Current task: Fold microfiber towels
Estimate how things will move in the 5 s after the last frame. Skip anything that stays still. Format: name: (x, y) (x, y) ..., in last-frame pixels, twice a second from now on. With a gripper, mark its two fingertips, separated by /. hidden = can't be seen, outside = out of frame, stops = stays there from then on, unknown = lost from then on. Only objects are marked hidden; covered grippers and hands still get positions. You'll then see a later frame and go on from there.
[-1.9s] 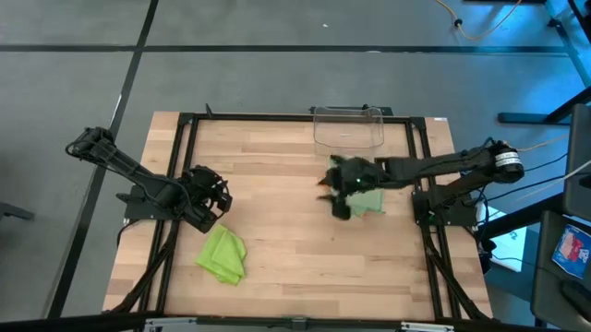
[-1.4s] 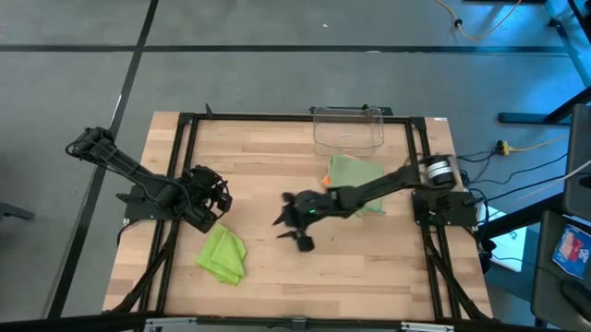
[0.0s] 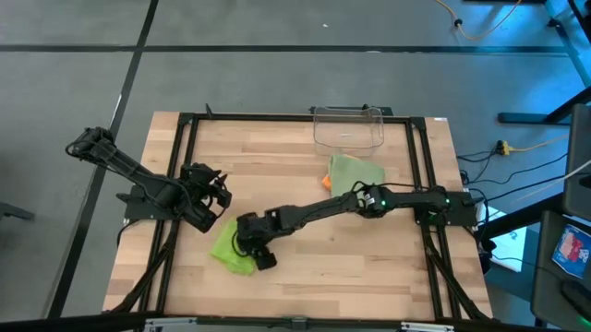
lime green microfiber towel: (235, 248) (267, 236) (300, 233) (303, 231) stops
robot's left gripper: (222, 171)/(227, 175) (222, 171)/(227, 175) (222, 171)/(227, 175) (223, 173)/(228, 176) (225, 174)/(230, 177) (225, 166)/(231, 169) (225, 167)/(230, 170) (225, 167)/(230, 170) (285, 185)/(287, 191) (329, 171)/(331, 176) (331, 159)/(334, 162)
robot's right gripper: (252, 253)/(248, 243) (284, 239)/(281, 228) (312, 238)/(308, 228) (350, 228)/(349, 215) (346, 226)/(348, 215) (310, 228)/(311, 216) (300, 238)/(301, 227) (303, 232)/(304, 220) (355, 198)/(360, 186) (379, 178)/(387, 168) (394, 176)/(403, 168)

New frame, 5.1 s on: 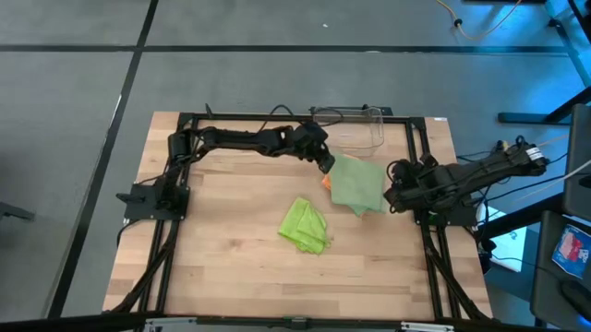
robot's left gripper: (330, 157)/(334, 160) (337, 164)/(340, 167) (333, 160)/(337, 164) (333, 160)/(338, 165) (333, 159)/(339, 165) (332, 160)/(339, 165) (333, 161)/(341, 165) (333, 160)/(340, 165) (333, 161)/(340, 165) (331, 162)/(339, 167) (335, 165)/(342, 169)

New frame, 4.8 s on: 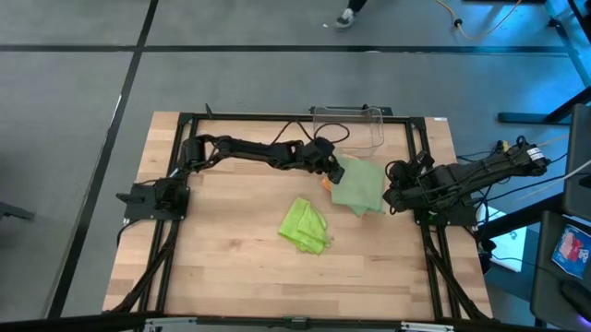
sage green microfiber towel: (356, 184) (356, 184) (358, 186) (347, 196) (346, 199) (344, 202) (342, 206) (337, 204) (337, 200) (347, 191) (356, 183)
robot's left gripper: (335, 165)/(342, 170) (339, 162)/(344, 166) (345, 173)/(345, 173) (336, 177)/(336, 177) (334, 187)/(334, 187) (333, 191)/(333, 191) (329, 194)/(329, 194) (326, 192)/(326, 192) (318, 179)/(318, 181) (311, 154)/(313, 161) (303, 146)/(305, 152)
robot's right gripper: (390, 177)/(398, 167) (390, 177)/(398, 167) (380, 183)/(388, 173) (377, 189)/(383, 178) (360, 189)/(364, 176) (346, 193)/(347, 174) (340, 199)/(335, 182) (336, 193)/(335, 188) (347, 180)/(347, 180) (353, 179)/(353, 179) (366, 180)/(366, 179)

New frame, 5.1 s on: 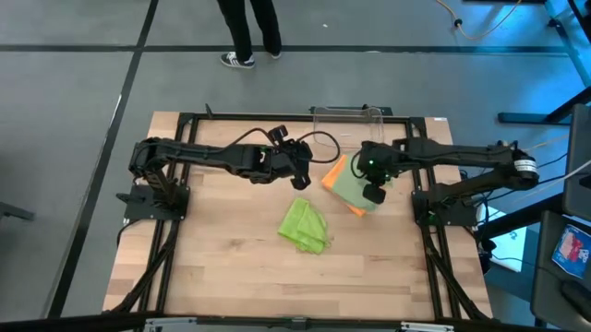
robot's left gripper: (302, 145)/(305, 151) (301, 142)/(304, 148) (295, 140)/(298, 145) (294, 137)/(297, 143) (294, 137)/(298, 143) (294, 137)/(298, 143) (294, 138)/(298, 143) (294, 138)/(298, 143) (286, 143)/(289, 148) (283, 185)/(284, 191) (277, 215)/(277, 221)
robot's right gripper: (366, 179)/(366, 178) (369, 173)/(369, 172) (355, 180)/(356, 180) (372, 181)/(372, 180) (369, 171)/(372, 165) (391, 163)/(397, 154) (356, 174)/(362, 167) (356, 168)/(362, 162) (338, 190)/(341, 183) (325, 210)/(325, 202) (322, 213)/(322, 205)

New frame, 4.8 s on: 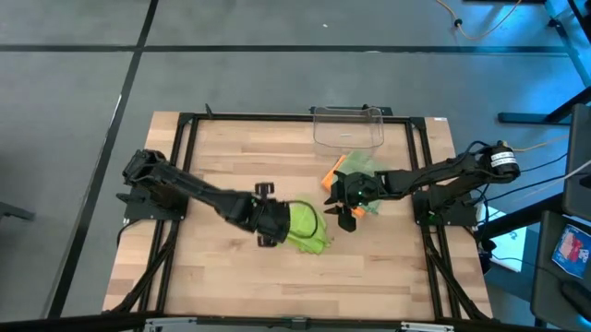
robot's left gripper: (278, 208)/(278, 214) (275, 222)/(275, 228) (257, 223)/(256, 230) (257, 210)/(257, 216) stops
robot's right gripper: (325, 213)/(325, 205) (316, 215)/(315, 202) (310, 229)/(308, 214) (306, 230)/(308, 216) (298, 232)/(302, 219) (300, 235)/(303, 222) (298, 230)/(302, 220) (300, 225)/(300, 225) (289, 223)/(289, 222) (293, 213)/(294, 213) (290, 209)/(290, 208)

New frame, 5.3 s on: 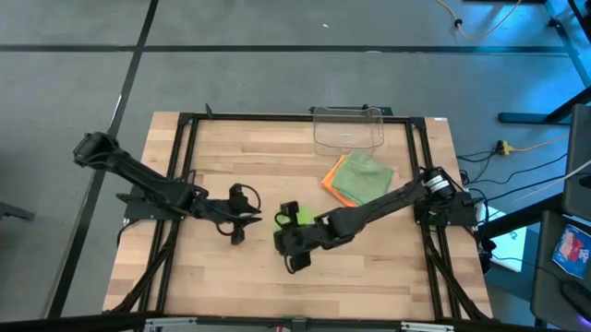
lime green microfiber towel: (295, 228) (301, 238) (308, 245) (302, 246) (292, 244) (276, 264) stops
robot's left gripper: (262, 213)/(262, 219) (265, 211)/(266, 217) (267, 211)/(268, 217) (267, 211)/(268, 217) (267, 211)/(268, 217) (267, 211)/(267, 217) (267, 209)/(267, 215) (267, 206)/(267, 212) (266, 200)/(267, 206) (266, 218)/(267, 224) (267, 270)/(266, 276)
robot's right gripper: (275, 233)/(275, 233) (290, 233)/(290, 233) (296, 242)/(296, 242) (304, 222)/(304, 222) (279, 260)/(279, 260) (260, 287)/(260, 286) (262, 278)/(261, 278) (267, 250)/(267, 249) (270, 247)/(271, 236) (304, 232)/(308, 221) (331, 222)/(335, 213)

